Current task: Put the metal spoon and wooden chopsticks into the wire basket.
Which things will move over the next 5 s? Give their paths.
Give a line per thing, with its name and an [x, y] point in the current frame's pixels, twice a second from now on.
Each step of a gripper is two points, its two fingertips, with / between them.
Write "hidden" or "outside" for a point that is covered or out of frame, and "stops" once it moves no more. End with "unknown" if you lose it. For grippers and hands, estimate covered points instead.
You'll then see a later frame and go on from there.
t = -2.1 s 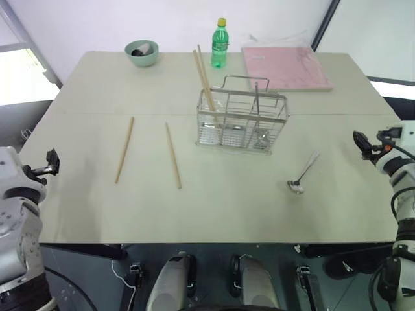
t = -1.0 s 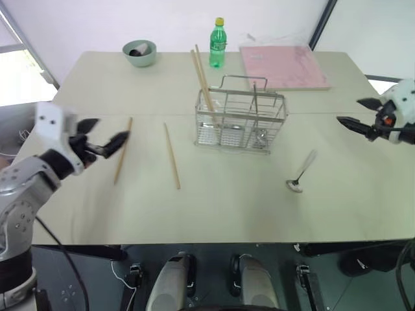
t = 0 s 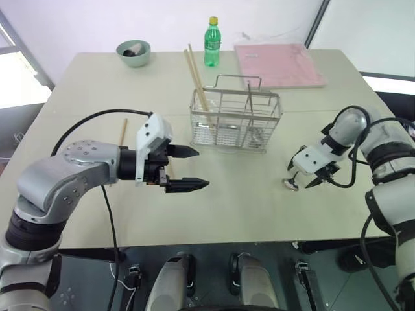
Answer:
metal spoon: [298, 171] [294, 178] [279, 125] [267, 60] [267, 70] [262, 93] [252, 108] [251, 109] [257, 110] stops
wooden chopstick: [118, 152] [118, 152] [118, 152] [118, 152] [118, 152] [118, 152] [118, 153] [117, 153] [123, 150] [120, 142] [122, 93]
left gripper: [200, 154]/[210, 183] [198, 143]/[210, 170] [191, 131]/[204, 158] [183, 117]/[196, 143] [181, 111]/[195, 138] [180, 106]/[195, 132] [166, 97]/[184, 120] [113, 89]/[140, 96] [107, 135]/[131, 137] [116, 127]/[126, 127] [119, 76]/[125, 76]
right gripper: [287, 170]/[305, 188] [283, 185]/[285, 187] [272, 127]/[274, 129] [266, 52]/[267, 56] [272, 54]/[271, 59] [271, 70]/[267, 75] [279, 73]/[272, 81] [293, 64]/[295, 80] [270, 100]/[274, 121] [272, 102]/[275, 123] [275, 99]/[277, 119]

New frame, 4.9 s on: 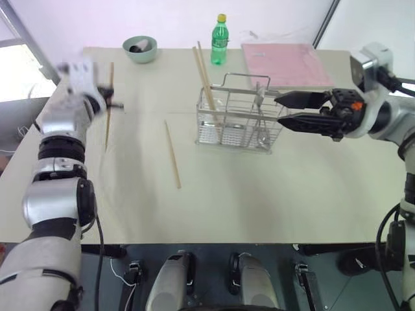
metal spoon: [259, 110] [261, 109] [264, 110] [267, 112] [268, 113] [268, 115] [272, 115] [272, 115] [268, 113] [270, 114] [267, 113]
wooden chopstick: [109, 107] [172, 39] [216, 43] [226, 70] [229, 75] [231, 80] [235, 80] [235, 78] [230, 78] [232, 78] [228, 78]
wooden chopstick: [172, 154] [174, 154] [177, 153] [178, 153] [179, 153] [179, 153] [173, 153] [158, 41] [229, 51] [227, 75] [226, 73]
left gripper: [107, 91]/[113, 91] [166, 15]/[172, 15] [216, 20]/[221, 20] [211, 58]/[223, 61] [188, 94]/[205, 96] [165, 130]/[187, 132] [171, 132]/[176, 132] [144, 0]/[150, 0] [231, 0]/[238, 0] [211, 12]/[248, 18] [162, 0]/[194, 14]
right gripper: [274, 99]/[276, 120] [280, 96]/[281, 116] [287, 95]/[285, 113] [288, 95]/[285, 112] [285, 95]/[281, 112] [281, 95]/[278, 112] [283, 98]/[280, 114] [287, 93]/[284, 109] [294, 91]/[289, 106] stops

